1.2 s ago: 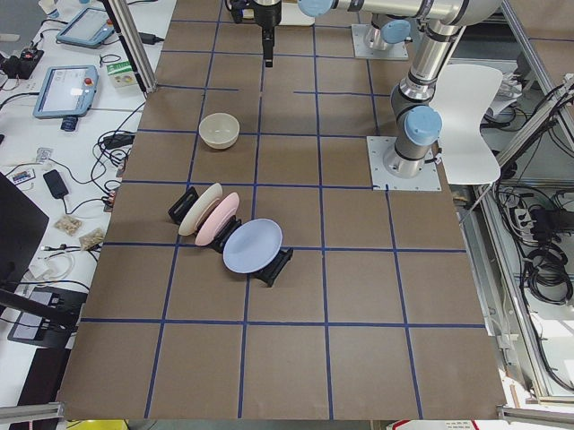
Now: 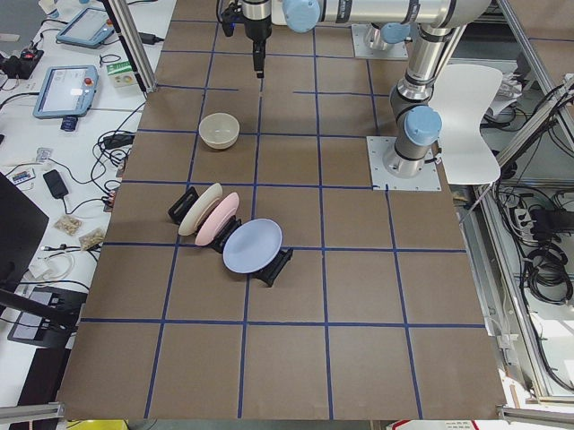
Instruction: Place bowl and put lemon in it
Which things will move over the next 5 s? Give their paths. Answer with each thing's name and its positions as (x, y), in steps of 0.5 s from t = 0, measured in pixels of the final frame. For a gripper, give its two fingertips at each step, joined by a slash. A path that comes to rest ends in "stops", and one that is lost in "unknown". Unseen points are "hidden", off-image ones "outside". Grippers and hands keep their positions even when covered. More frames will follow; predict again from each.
cream bowl: (219, 131) (219, 131) (219, 131) (219, 131) (219, 122) (220, 113) (231, 98) (248, 84) (255, 81) stops
left gripper: (259, 78)/(259, 73) (234, 116)/(234, 111) (226, 135)/(226, 129) (221, 153)/(221, 145) (220, 142)/(220, 136) (219, 130)/(219, 125) (231, 113)/(231, 110) (250, 98)/(250, 95) (256, 94)/(256, 90) (251, 89)/(251, 84) (247, 84)/(247, 78)

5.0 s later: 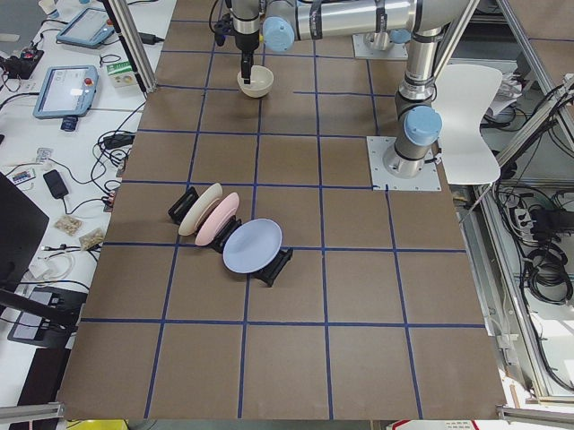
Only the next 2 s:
left gripper: (247, 84)/(247, 79) (256, 77)/(256, 72) (262, 73)/(262, 68) stops

